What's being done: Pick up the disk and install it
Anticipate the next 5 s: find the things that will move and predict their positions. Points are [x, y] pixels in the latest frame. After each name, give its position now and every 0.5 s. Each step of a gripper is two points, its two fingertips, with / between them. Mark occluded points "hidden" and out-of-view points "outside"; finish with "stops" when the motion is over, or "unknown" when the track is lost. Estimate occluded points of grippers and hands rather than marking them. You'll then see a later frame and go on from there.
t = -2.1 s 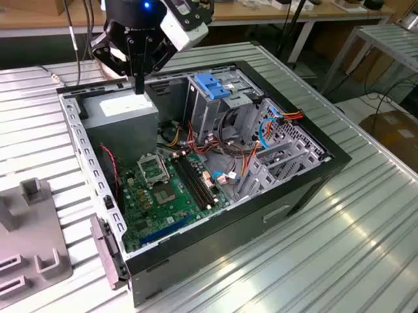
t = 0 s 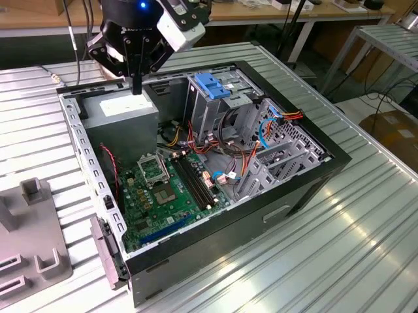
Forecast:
gripper: [138, 94]/[138, 94] [138, 94]/[137, 94] [137, 94]/[137, 94] [136, 94]/[136, 94] [135, 95]/[135, 95] [134, 95]/[134, 95] [133, 95]/[133, 95] [132, 95]/[132, 95] stops

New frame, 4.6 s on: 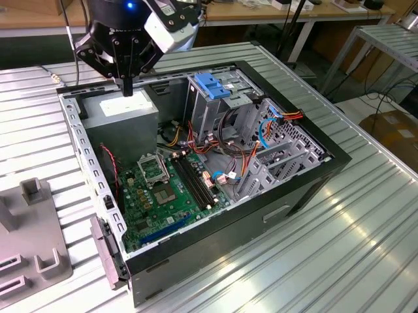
gripper: [130, 95]/[130, 96] [129, 96]/[129, 96] [127, 96]/[127, 96] [126, 96]/[126, 96] [126, 96]/[125, 96] [125, 97]/[125, 97] [124, 97]/[124, 97] [123, 97]/[123, 97] [122, 97]/[122, 97] stops

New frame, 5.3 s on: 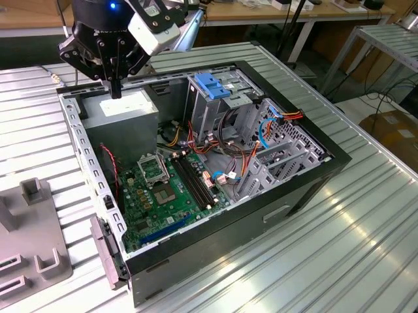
gripper: [119, 98]/[119, 98] [118, 98]/[117, 98] [117, 98]/[117, 98] [116, 98]/[116, 98] [115, 99]/[115, 99] [113, 99]/[113, 99] [112, 99]/[112, 99] [111, 99]/[111, 99] [110, 100]/[110, 100] stops

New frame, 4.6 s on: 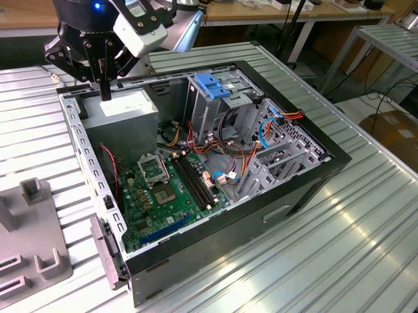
gripper: [109, 100]/[109, 100] [108, 100]/[107, 100] [106, 100]/[106, 100] [105, 101]/[105, 101] [104, 101]/[104, 101] [103, 101]/[103, 101] [101, 101]/[101, 101] [99, 102]/[99, 102] [98, 102]/[98, 102] [95, 103]/[95, 103] [92, 103]/[92, 103]

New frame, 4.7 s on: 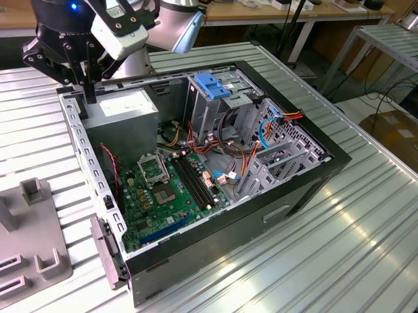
gripper: [94, 103]/[94, 103] [91, 103]/[91, 103] [88, 104]/[88, 104] [85, 104]/[85, 104] [83, 105]/[83, 105] [80, 105]/[80, 105] [77, 106]/[76, 106] [74, 107]/[74, 107] [71, 107]/[71, 107] [69, 108]/[69, 108] [67, 108]/[67, 108]

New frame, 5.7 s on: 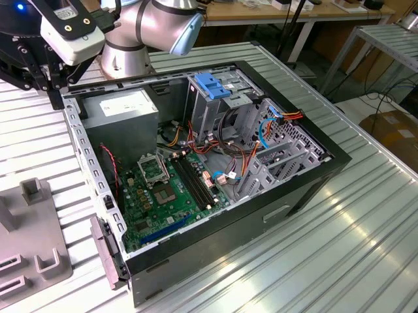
gripper: [62, 109]/[62, 109] [60, 110]/[59, 110] [57, 110]/[57, 110] [54, 111]/[54, 111] [51, 111]/[51, 111] [48, 112]/[48, 112] [45, 113]/[45, 113] [43, 113]/[42, 113] [40, 114]/[40, 114] [36, 115]/[36, 115] [34, 115]/[34, 115]

